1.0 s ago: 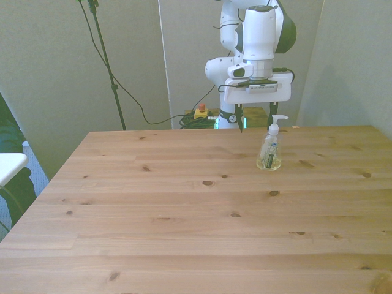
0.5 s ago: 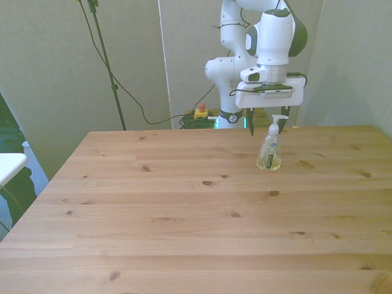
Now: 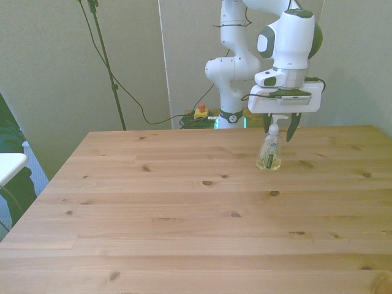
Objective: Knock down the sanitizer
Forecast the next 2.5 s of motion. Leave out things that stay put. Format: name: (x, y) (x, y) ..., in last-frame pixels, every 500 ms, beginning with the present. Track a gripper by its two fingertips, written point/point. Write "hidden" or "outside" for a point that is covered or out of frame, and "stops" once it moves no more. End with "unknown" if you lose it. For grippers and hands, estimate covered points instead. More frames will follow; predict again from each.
clear sanitizer pump bottle: (270, 148) (271, 154) (271, 190) stops
robot gripper: (266, 137)/(287, 142) (273, 144)/(284, 147) (275, 160)/(277, 160) (272, 154)/(276, 154) (270, 147)/(274, 147) (268, 143)/(274, 143)

